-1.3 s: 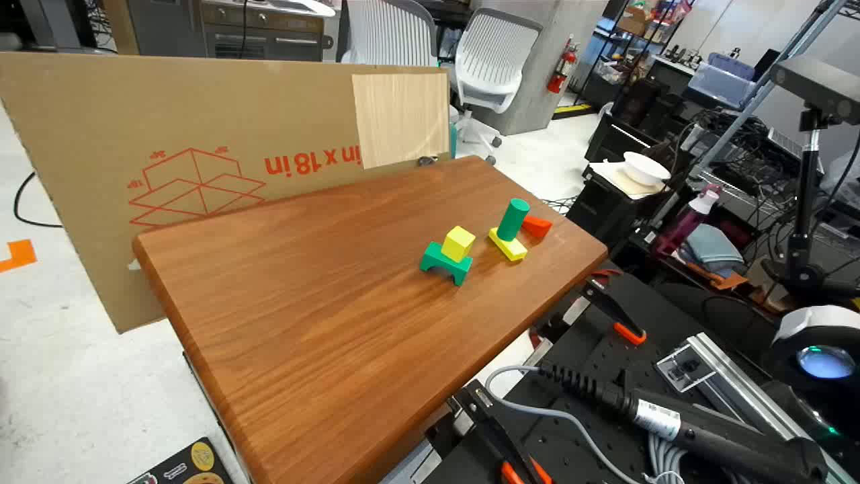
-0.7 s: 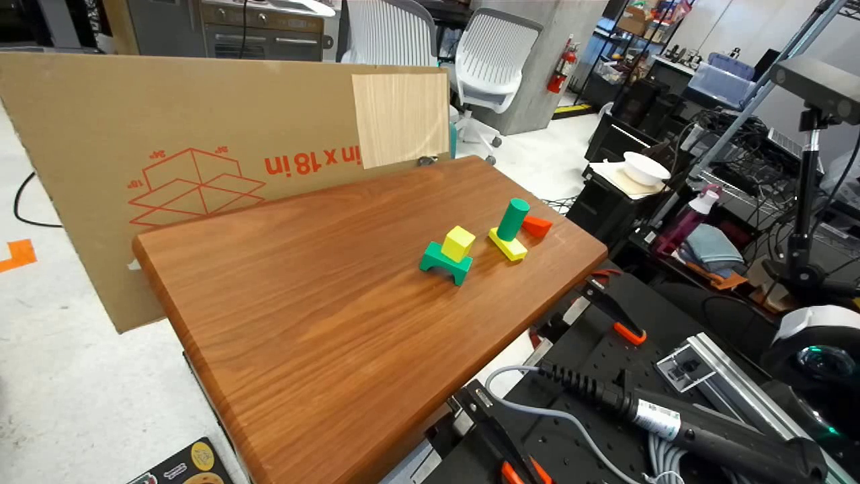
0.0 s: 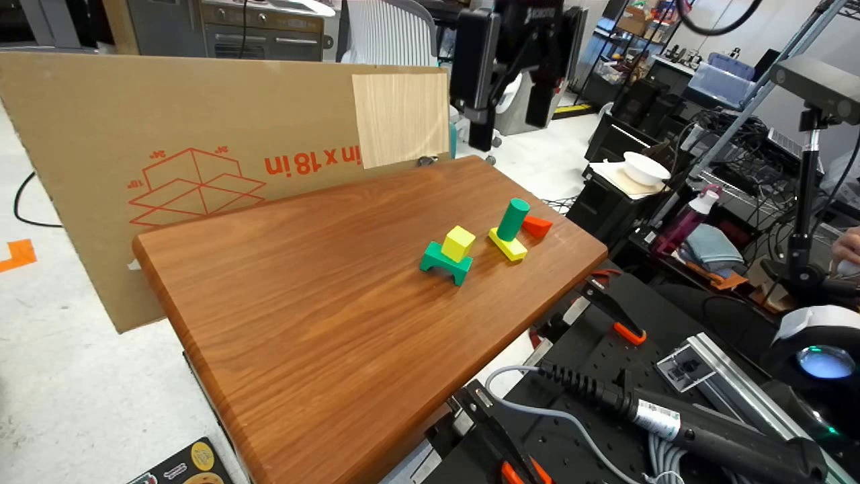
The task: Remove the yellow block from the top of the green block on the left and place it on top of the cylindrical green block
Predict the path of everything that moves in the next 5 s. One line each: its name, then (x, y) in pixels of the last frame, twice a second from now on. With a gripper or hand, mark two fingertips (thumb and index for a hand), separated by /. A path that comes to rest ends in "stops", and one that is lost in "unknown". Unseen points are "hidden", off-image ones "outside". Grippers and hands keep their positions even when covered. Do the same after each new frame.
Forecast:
yellow cube block: (458, 243) (458, 243) (458, 243) (458, 243) (458, 243) (457, 244) (461, 239) (494, 220) (530, 207) (530, 198) (529, 198)
operator's hand: (855, 231)/(840, 239) (854, 240)/(826, 259) (849, 253)/(823, 269) (846, 257)/(821, 271) (842, 257)/(819, 271) (844, 257)/(819, 271) (853, 251)/(824, 268) outside (855, 204)/(835, 222) (847, 200)/(828, 218) (832, 194)/(818, 212)
gripper: (535, 123)/(484, 146) (474, 177)/(425, 203) (465, 202)/(418, 230) (468, 227)/(424, 258) (472, 225)/(429, 255) (467, 239)/(439, 261) (461, 246)/(447, 257) (499, 216)/(484, 225) (541, 213)/(525, 219) (536, 200)/(519, 204) (539, 207)/(522, 210)

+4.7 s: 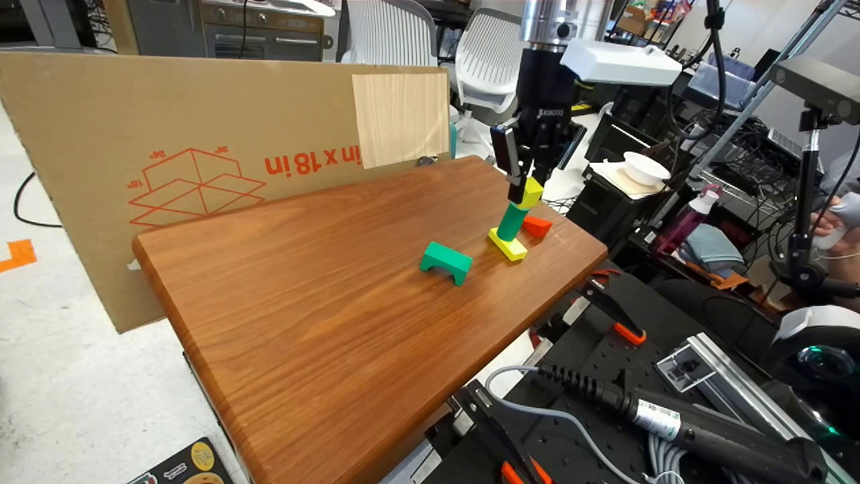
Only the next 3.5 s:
operator's hand: (838, 199)/(820, 219) (827, 190)/(816, 205) (819, 201)/(794, 212) (818, 205)/(788, 215) (823, 196)/(805, 209) outside outside outside
gripper: (534, 198)/(517, 201) (541, 210)/(523, 213) (531, 192)/(514, 195) (529, 198)/(512, 200) (526, 199)/(509, 202) (538, 194)/(501, 199) (539, 161)/(489, 169) (501, 99)/(443, 115)

